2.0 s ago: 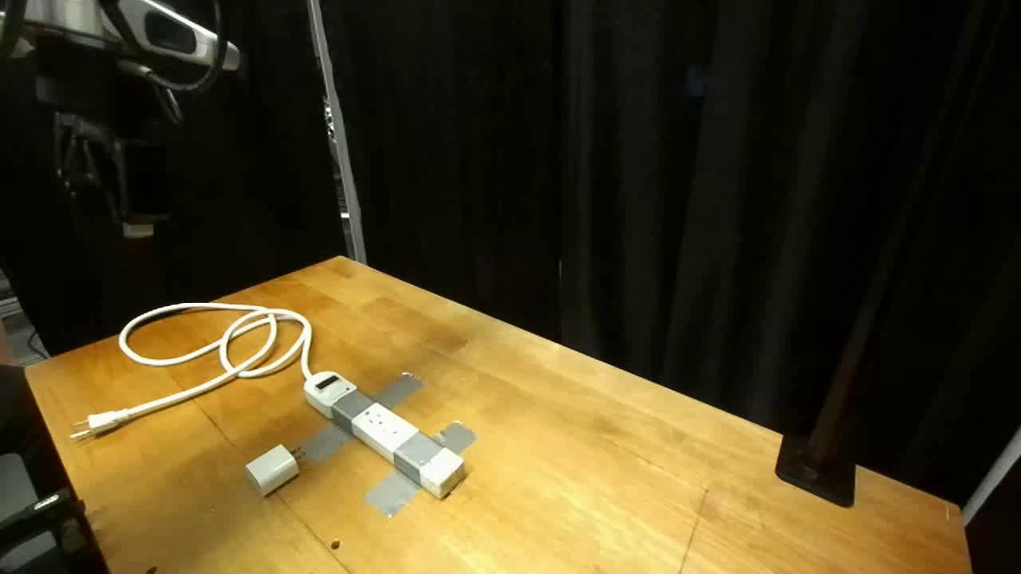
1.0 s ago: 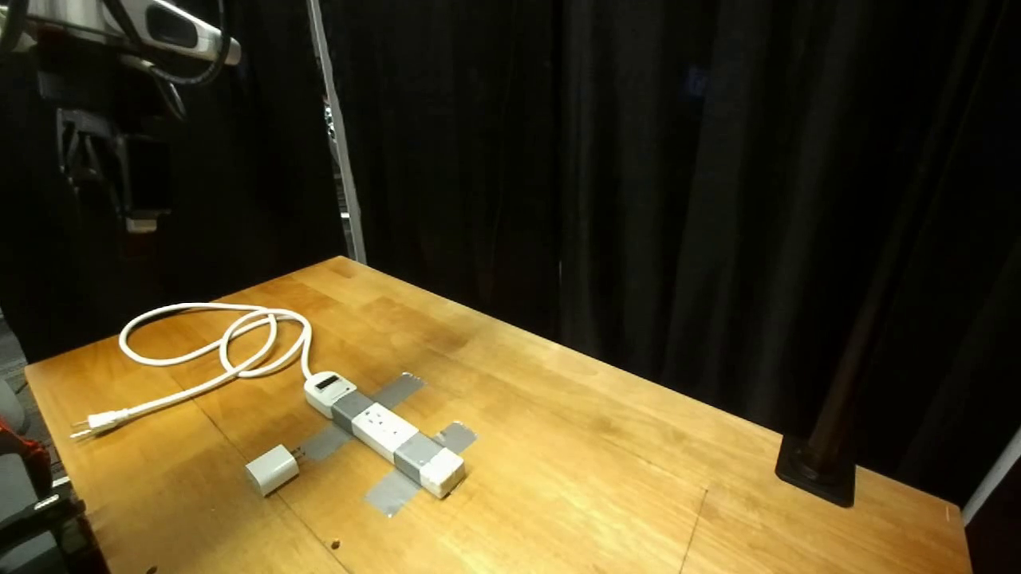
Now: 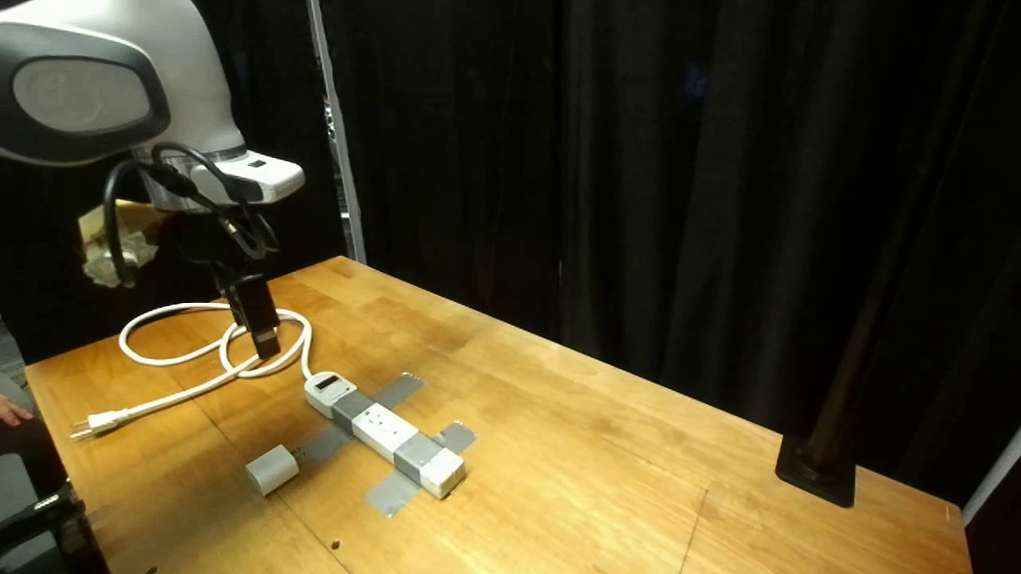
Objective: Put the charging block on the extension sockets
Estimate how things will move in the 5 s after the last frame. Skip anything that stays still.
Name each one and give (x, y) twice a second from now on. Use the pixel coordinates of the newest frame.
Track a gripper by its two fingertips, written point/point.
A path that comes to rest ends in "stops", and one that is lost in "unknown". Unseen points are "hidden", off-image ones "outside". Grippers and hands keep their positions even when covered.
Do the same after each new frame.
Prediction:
white charging block: (273, 469) (273, 469) (273, 469) (273, 469) (274, 470) (274, 470) (262, 455) (290, 384) (367, 364) (460, 379) (496, 423)
gripper: (271, 353)/(248, 324) (287, 421)/(268, 388) (282, 465)/(262, 428) (284, 486)/(262, 448) (280, 491)/(256, 457) (273, 491)/(259, 473) (252, 489)/(235, 476) (291, 382)/(265, 384) (389, 348)/(351, 358) (484, 370)/(445, 386) (521, 416)/(481, 429)

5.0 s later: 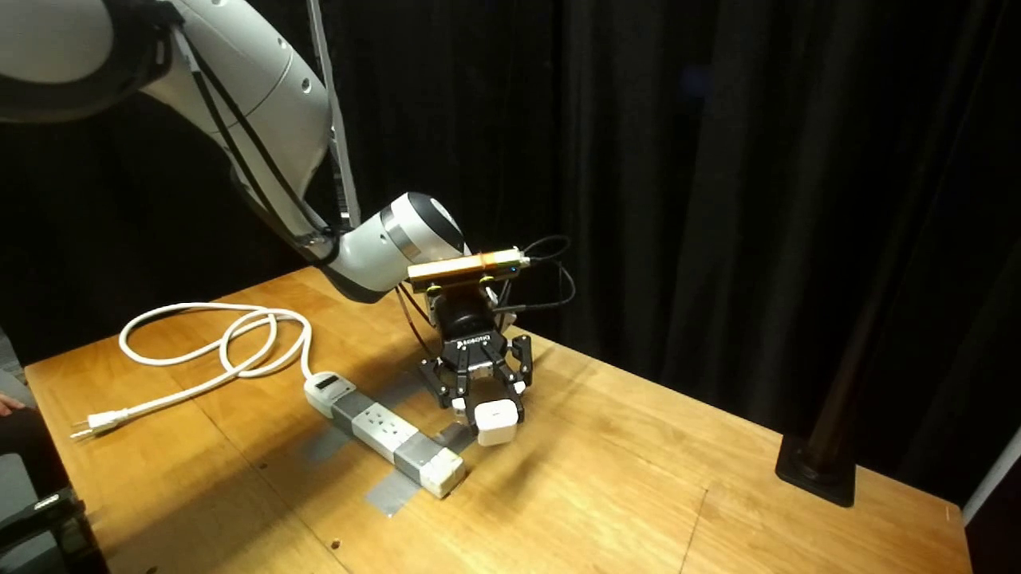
white charging block: (496, 423) (478, 448) (459, 475) (452, 481) (447, 481) (439, 477) (420, 472) (371, 459) (361, 459) (377, 452) (410, 435)
gripper: (521, 416)/(481, 429) (504, 445)/(464, 454) (485, 474)/(445, 483) (479, 480)/(439, 489) (472, 477)/(432, 486) (470, 474)/(431, 484) (443, 464)/(404, 473) (395, 451)/(356, 460) (384, 451)/(345, 463) (395, 449)/(356, 462) (433, 428)/(393, 440)

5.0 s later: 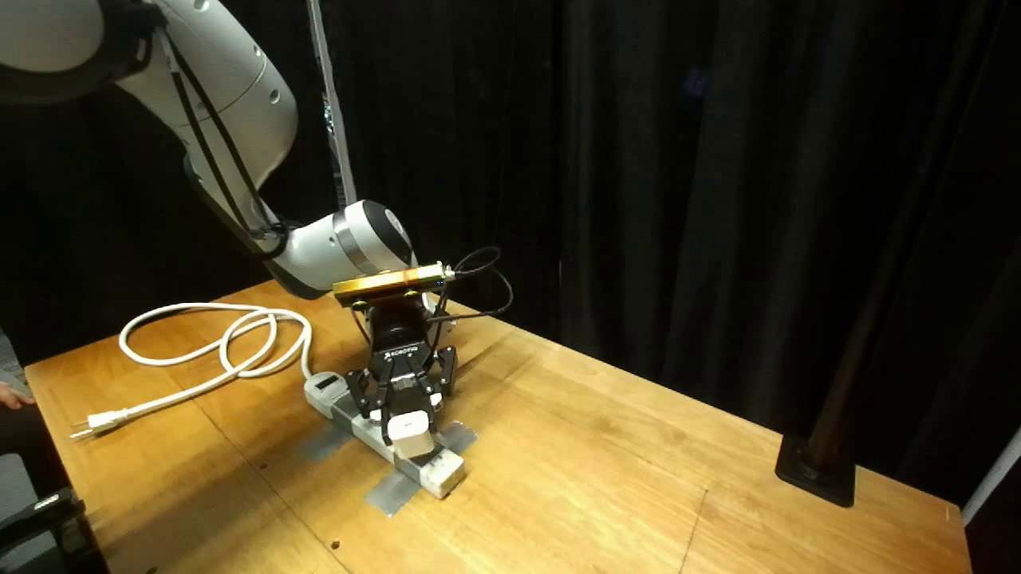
white charging block: (410, 435) (438, 432) (448, 457) (445, 474) (440, 475) (440, 476) (446, 478) (453, 479) (453, 477) (450, 474) (446, 470)
gripper: (433, 428)/(393, 440) (463, 419)/(421, 429) (473, 454)/(431, 464) (473, 472)/(431, 481) (466, 472)/(424, 480) (459, 472)/(417, 479) (465, 474)/(423, 482) (475, 473)/(433, 483) (475, 471)/(433, 480) (474, 469)/(432, 476) (468, 468)/(426, 470)

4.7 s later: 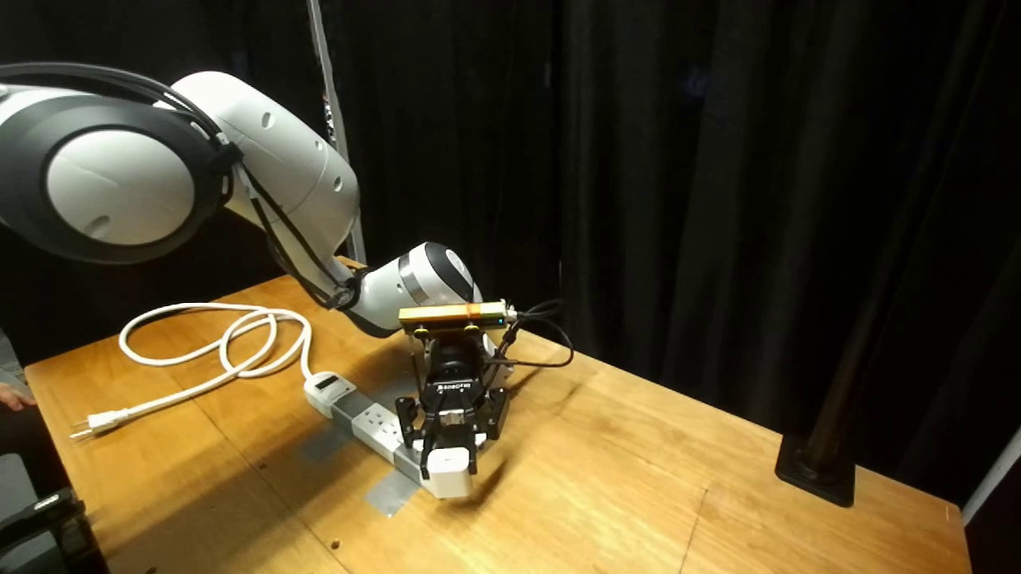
white charging block: (448, 472) (443, 469) (438, 466) (428, 458) (413, 446) (405, 441) (402, 434) (404, 411) (405, 387) (368, 401) (329, 384)
gripper: (472, 469)/(430, 474) (467, 469)/(426, 470) (459, 465)/(418, 465) (456, 455)/(416, 457) (432, 437)/(394, 438) (429, 435)/(391, 436) (420, 432)/(382, 432) (404, 399)/(369, 397) (423, 380)/(394, 379) (392, 401)/(361, 396) (354, 386)/(320, 383)

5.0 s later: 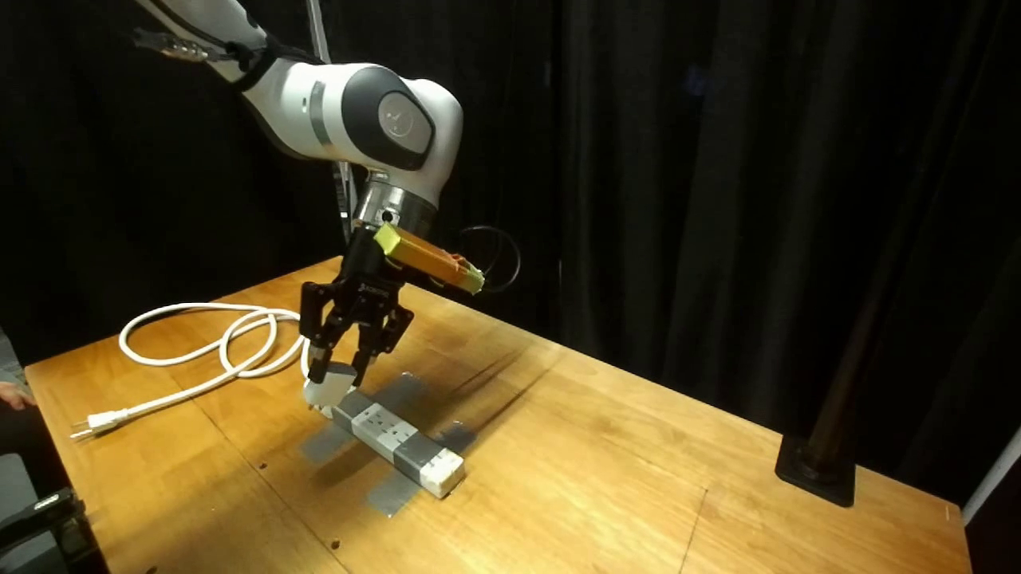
white charging block: (329, 384) (301, 370) (292, 359) (332, 357) (369, 360) (388, 385) (386, 398) (382, 399) (376, 401) (372, 403) (368, 399)
gripper: (354, 386)/(320, 383) (321, 367)/(284, 367) (307, 363)/(270, 362) (356, 355)/(325, 361) (389, 354)/(358, 362) (407, 382)/(376, 392) (407, 396)/(375, 406) (403, 394)/(371, 406) (395, 396)/(364, 411) (390, 398)/(359, 414) (385, 391)/(355, 408)

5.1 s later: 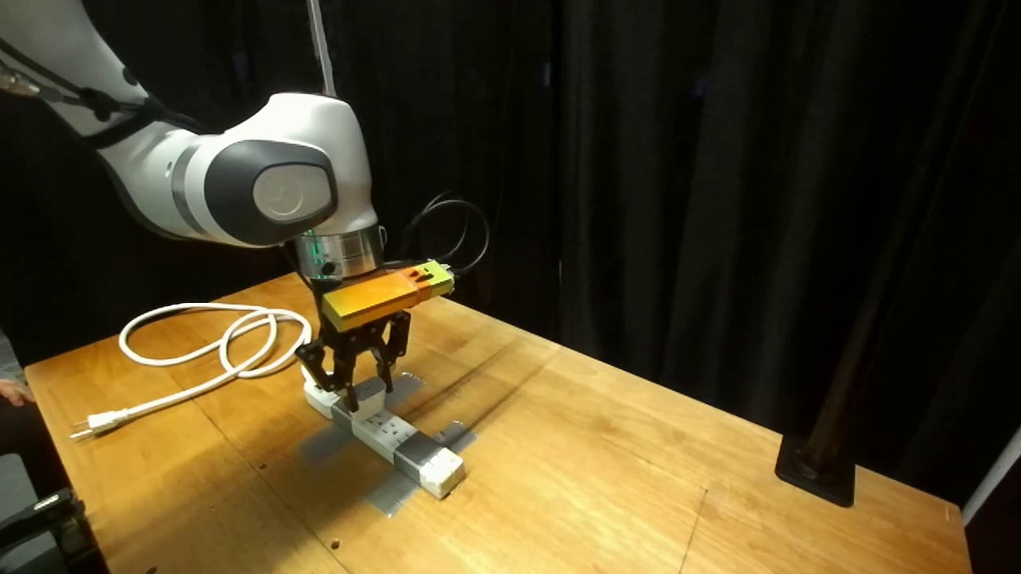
gripper: (385, 391)/(355, 408) (386, 389)/(357, 406) (388, 389)/(358, 406) (392, 395)/(361, 412) (393, 395)/(361, 412) (395, 398)/(364, 415) (396, 399)/(366, 416) (395, 398)/(365, 415) (386, 393)/(358, 409) (383, 391)/(355, 408) (372, 393)/(325, 416)

